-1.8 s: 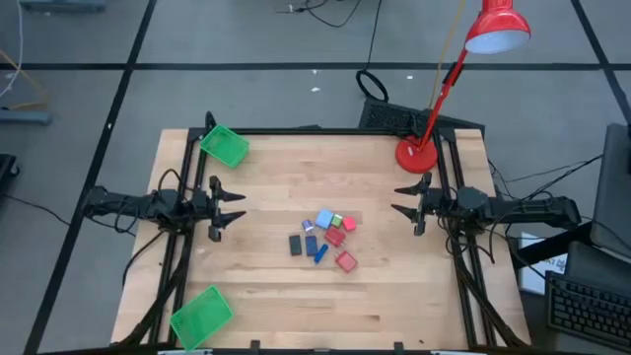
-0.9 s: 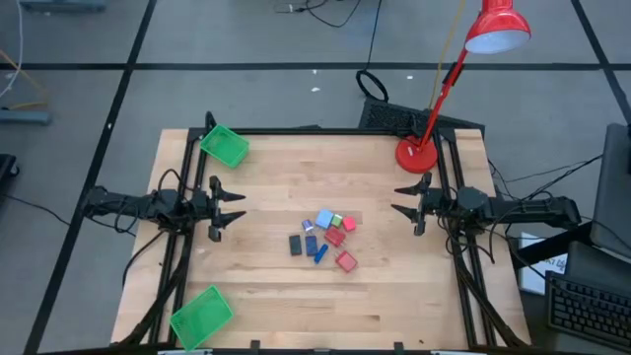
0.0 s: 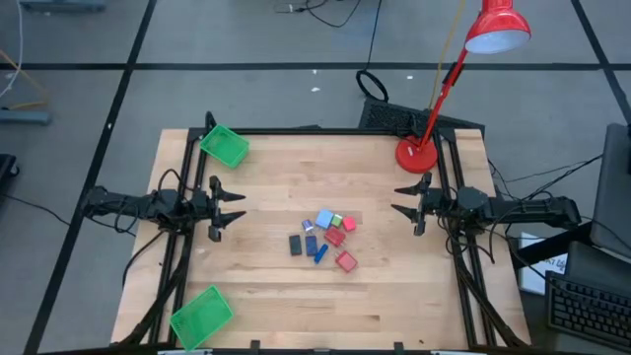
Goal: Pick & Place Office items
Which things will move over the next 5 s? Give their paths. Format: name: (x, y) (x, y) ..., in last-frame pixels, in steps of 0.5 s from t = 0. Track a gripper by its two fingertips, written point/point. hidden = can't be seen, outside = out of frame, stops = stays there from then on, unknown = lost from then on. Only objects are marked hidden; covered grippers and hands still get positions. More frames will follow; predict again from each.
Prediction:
robot's right gripper: (390, 206)/(392, 193) (390, 206)/(392, 193) (390, 206)/(392, 193) (390, 206)/(392, 193) (393, 201)/(394, 190) (382, 230)/(382, 212) (357, 236)/(363, 216) (347, 228)/(356, 211) (348, 230)/(357, 213) (348, 226)/(358, 211) (349, 224)/(356, 213)

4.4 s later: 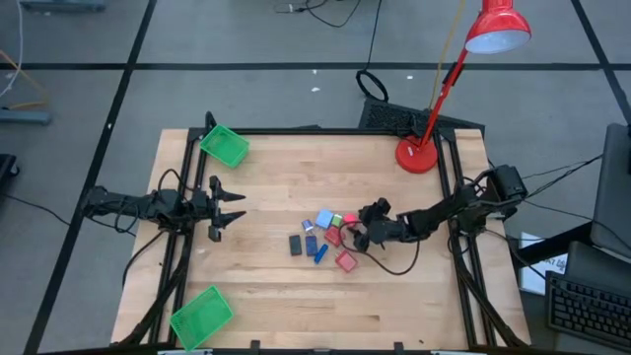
robot's left gripper: (246, 198)/(246, 212) (246, 198)/(246, 212) (246, 198)/(246, 212) (246, 198)/(246, 212) (246, 198)/(247, 212) (244, 195)/(244, 209) (241, 191)/(241, 205) (265, 186)/(269, 196) (314, 197)/(316, 217) (343, 216)/(342, 236) (355, 215)/(355, 235)
robot's right gripper: (348, 227)/(358, 211) (349, 224)/(356, 213) (350, 226)/(354, 218) (349, 226)/(353, 218) (351, 218)/(354, 209) (352, 220)/(354, 210) (352, 223)/(353, 213) (351, 222)/(352, 212) (351, 228)/(351, 217) (351, 235)/(351, 224) (351, 235)/(351, 224)

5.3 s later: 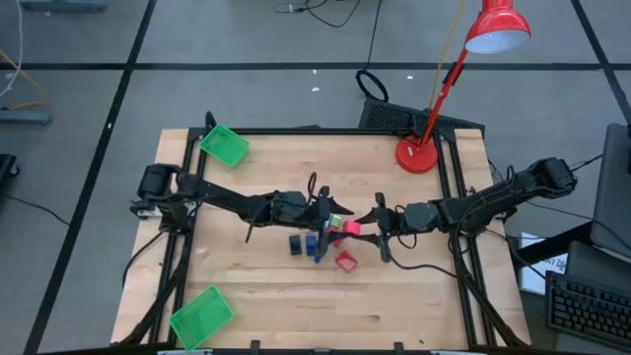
pink cube: (352, 228) (352, 228) (352, 226) (341, 208) (300, 181) (255, 159) (239, 155) (230, 156) (225, 157) hidden (235, 150)
robot's left gripper: (354, 214)/(354, 234) (353, 215)/(353, 235) (353, 220)/(353, 231) (342, 201)/(344, 212) (297, 175)/(302, 183) (248, 157)/(256, 159) (236, 150)/(244, 150) (228, 155)/(236, 153) (220, 158)/(228, 156) (219, 156)/(228, 154) (218, 155)/(234, 152)

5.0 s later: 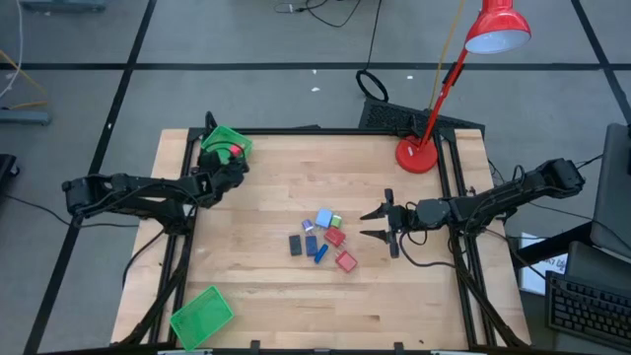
red charger plug: (346, 261) (346, 261) (346, 261) (346, 261) (346, 261) (348, 263) (348, 261) (347, 244) (354, 230) stops
robot's left gripper: (218, 155)/(234, 152) (249, 149)/(263, 152) (269, 156)/(277, 164) stops
robot's right gripper: (360, 231)/(359, 219) (360, 232)/(360, 220) (356, 229)/(357, 217) (346, 239)/(346, 222) (335, 251)/(337, 234) (341, 260)/(340, 243) (354, 278)/(351, 265) (355, 244)/(356, 231) (356, 244)/(356, 226) (355, 249)/(353, 230) (358, 238)/(358, 220)

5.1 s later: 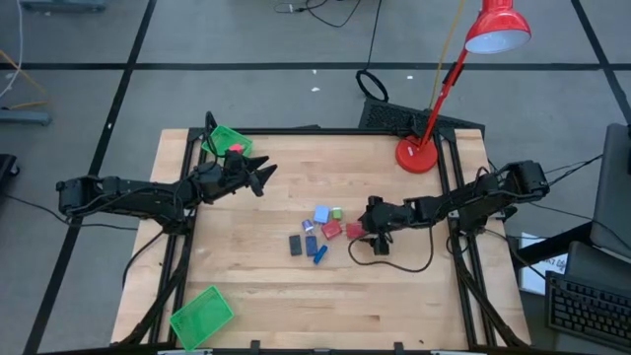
red charger plug: (355, 231) (355, 231) (355, 231) (354, 228) (352, 214) (359, 194) (362, 190) (361, 195) stops
robot's left gripper: (269, 157)/(277, 165) (269, 157)/(277, 165) (269, 157)/(277, 165) (270, 159)/(277, 166) (278, 174)/(283, 183) (312, 185)/(318, 198) (348, 187)/(354, 202) (356, 185)/(363, 198) (358, 189)/(364, 202) (360, 194)/(363, 200) (360, 194)/(362, 200)
robot's right gripper: (359, 239)/(357, 222) (360, 240)/(359, 222) (359, 238)/(358, 225) (357, 235)/(356, 222) (356, 223)/(356, 209) (362, 201)/(366, 189) (365, 197)/(369, 186) (363, 203)/(367, 191) (363, 204)/(367, 193) (362, 208)/(365, 196) (360, 210)/(366, 193)

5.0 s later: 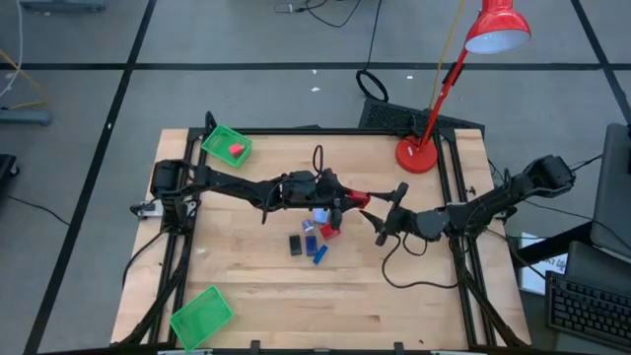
red charger plug: (359, 199) (339, 183) (292, 164) (257, 156) (239, 153) (229, 153) (219, 152) (220, 150) (219, 148) (222, 147) (224, 145)
robot's left gripper: (360, 194)/(362, 200) (340, 178)/(343, 186) (292, 159)/(297, 164) (257, 152)/(263, 155) (237, 151)/(244, 151) (228, 152)/(235, 151) (217, 149)/(224, 147) (218, 148)/(225, 145) (215, 147)/(224, 145) (216, 147)/(227, 143) (245, 142)/(254, 144)
robot's right gripper: (360, 210)/(366, 193) (366, 219)/(369, 201) (371, 223)/(371, 205) (372, 216)/(372, 200) (372, 212)/(373, 197) stops

